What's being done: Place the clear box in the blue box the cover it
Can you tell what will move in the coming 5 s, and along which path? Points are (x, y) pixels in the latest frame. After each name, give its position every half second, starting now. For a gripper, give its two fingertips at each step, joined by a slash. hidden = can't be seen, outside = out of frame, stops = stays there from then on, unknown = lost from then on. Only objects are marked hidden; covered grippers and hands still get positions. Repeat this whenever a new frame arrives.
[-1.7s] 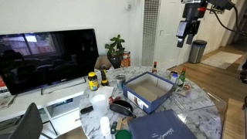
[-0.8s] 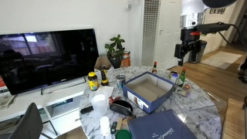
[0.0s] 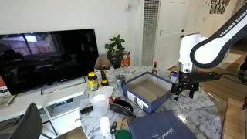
clear plastic box: (198, 105) (198, 105) (197, 105) (200, 101) (203, 88) (188, 76) (168, 75) (157, 79) (153, 84) (152, 88) (151, 88)
gripper: (190, 98)/(177, 100) (186, 106)/(176, 108) (181, 110)/(179, 111) (182, 105)/(181, 105) (189, 94)/(189, 94) (178, 81)/(177, 82) (158, 79)/(158, 80) (147, 82)/(147, 82) (146, 86)/(145, 86) (146, 89)/(144, 90) (149, 78)/(141, 80)

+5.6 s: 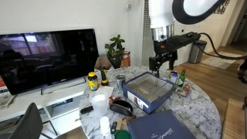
gripper: (171, 69)/(158, 76) (194, 97)/(185, 113) (194, 98)/(184, 114) (190, 128)/outside outside outside outside outside outside outside outside

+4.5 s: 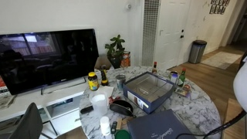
blue shoebox lid: (162, 133) (162, 132) (163, 131) (164, 130) (165, 127) (165, 122) (165, 114) (165, 102) (166, 88) (161, 83) (149, 79)
gripper: outside outside outside outside outside (155, 137)/outside (156, 119)/(156, 121) (164, 102)/(163, 104) (171, 84)/(171, 87) (168, 83)/(167, 85) (151, 77)/(151, 79)

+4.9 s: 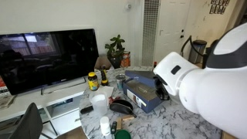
blue shoebox lid: (150, 79) (141, 79) (142, 80) (143, 81) (143, 81) (144, 81) (143, 81) (144, 83) stops
gripper: (154, 77)/(154, 79) (141, 76)/(141, 78) (140, 79)/(141, 81) (139, 82)/(140, 84) (139, 82)/(140, 83) (141, 81)/(141, 82) (143, 81)/(145, 85) (143, 80)/(149, 91) (144, 80)/(151, 93) (151, 75)/(154, 88) (158, 70)/(155, 83)

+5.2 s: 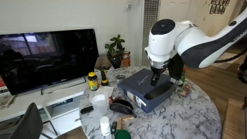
gripper: (159, 72)/(154, 84) (160, 70)/(151, 79) (168, 64)/(155, 69) (171, 66)/(157, 70) (174, 72)/(160, 73) (171, 79)/(158, 76) (170, 82)/(158, 78) (167, 83)/(160, 79) (167, 84)/(161, 80) (164, 82)/(163, 81) (164, 82)/(163, 82)

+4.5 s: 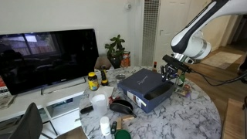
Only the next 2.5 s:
gripper: (164, 82)/(163, 81) (164, 82)/(163, 82) (167, 81)/(167, 81) (172, 84)/(171, 84) (175, 79)/(168, 77) (182, 61)/(167, 61)

